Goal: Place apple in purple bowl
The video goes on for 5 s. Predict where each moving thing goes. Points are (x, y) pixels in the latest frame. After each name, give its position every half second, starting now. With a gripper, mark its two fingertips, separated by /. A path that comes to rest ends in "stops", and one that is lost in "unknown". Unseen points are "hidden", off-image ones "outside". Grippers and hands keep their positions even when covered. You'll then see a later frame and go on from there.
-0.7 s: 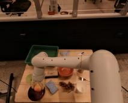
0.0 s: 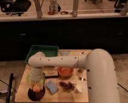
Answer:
orange-red apple: (36, 88) (37, 89) (37, 90) (38, 92) (39, 93) (37, 94) (38, 94) (38, 93) (38, 93) stops
robot's right gripper: (34, 90)/(33, 90) (38, 91)/(28, 90) (41, 90)/(24, 89) (41, 90)/(23, 90) (41, 89)/(23, 89) (41, 89)/(23, 89) (41, 89)/(24, 89) stops

